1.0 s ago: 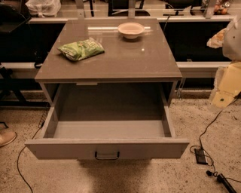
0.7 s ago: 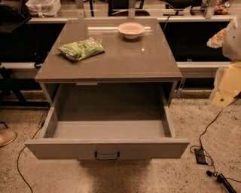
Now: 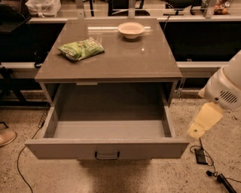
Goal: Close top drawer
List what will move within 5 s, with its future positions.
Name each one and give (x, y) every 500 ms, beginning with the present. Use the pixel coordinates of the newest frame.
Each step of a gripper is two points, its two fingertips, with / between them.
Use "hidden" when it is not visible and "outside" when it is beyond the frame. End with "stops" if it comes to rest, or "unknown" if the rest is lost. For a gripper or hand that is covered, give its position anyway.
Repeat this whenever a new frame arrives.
gray drawer with black handle: (108, 121) (108, 121) (108, 121) (109, 120) (109, 117) (109, 115) (109, 114) (109, 109) (109, 98) (110, 94) (110, 93)
yellow-fingered robot gripper: (189, 139)/(199, 94) (181, 150)/(186, 119) (173, 160)/(173, 144) (164, 165)/(162, 160) (156, 161)/(154, 156) (150, 156)/(147, 151) (146, 151)/(144, 146) (143, 140)/(140, 135) (139, 129)/(136, 125) (132, 115)/(130, 111) (134, 111)/(132, 106)

